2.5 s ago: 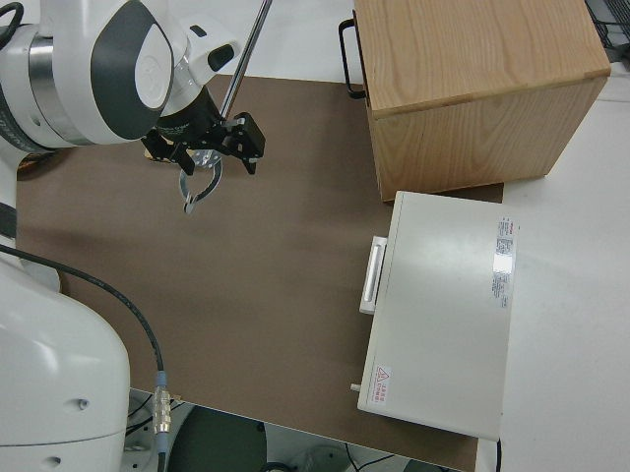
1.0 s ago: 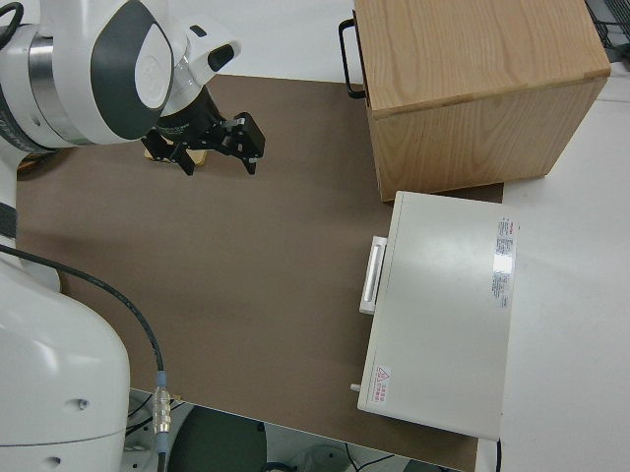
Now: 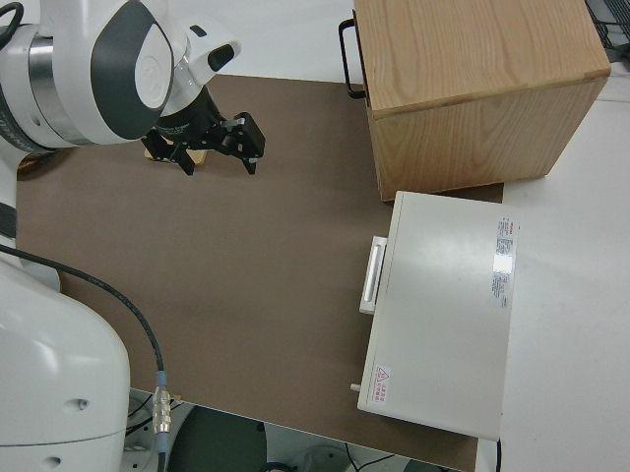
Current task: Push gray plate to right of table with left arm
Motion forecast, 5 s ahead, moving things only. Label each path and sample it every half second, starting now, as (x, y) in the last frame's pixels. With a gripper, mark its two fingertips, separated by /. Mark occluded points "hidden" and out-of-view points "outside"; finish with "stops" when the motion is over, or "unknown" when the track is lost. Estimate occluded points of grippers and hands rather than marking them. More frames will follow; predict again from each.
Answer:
gray plate: (25, 279) (25, 279) (25, 279) (25, 279) (25, 279) (25, 279) (25, 279) (25, 279) (36, 279) (49, 279) (64, 278)

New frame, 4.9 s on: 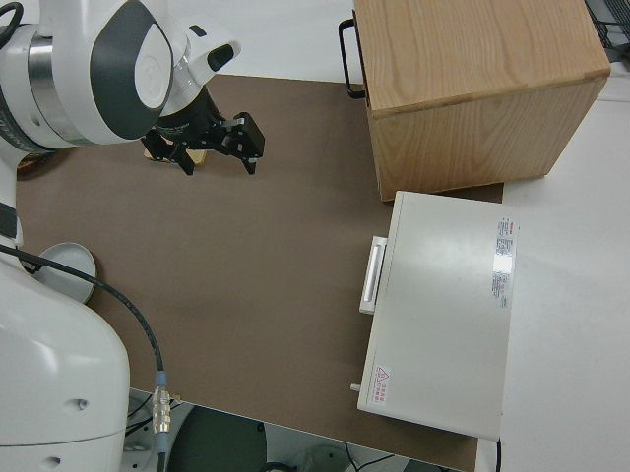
gray plate: (61, 278) (82, 279) (104, 279) (122, 280) (141, 281) (158, 281) (172, 281) (184, 283) (197, 286) (218, 288) (232, 289)
left gripper: (39, 268)/(33, 273) (60, 269)/(53, 274) (80, 269)/(73, 274) (99, 270)/(92, 275) (117, 271)/(110, 276) (134, 271)/(127, 276) (148, 272)/(141, 278) (161, 275)/(152, 281) (174, 279)/(165, 285) (194, 282)/(185, 288) (208, 283)/(199, 289)

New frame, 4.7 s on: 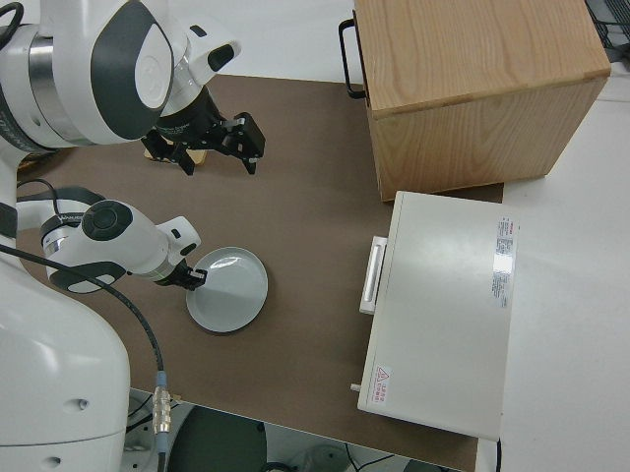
gray plate: (227, 289) (236, 289) (241, 289) stops
left gripper: (203, 283)/(194, 289) (212, 283)/(203, 289) (222, 288)/(211, 291) (216, 279)/(196, 280) (205, 265)/(173, 265) (191, 250)/(148, 249) (135, 217)/(91, 216) (105, 199)/(60, 199) outside outside outside

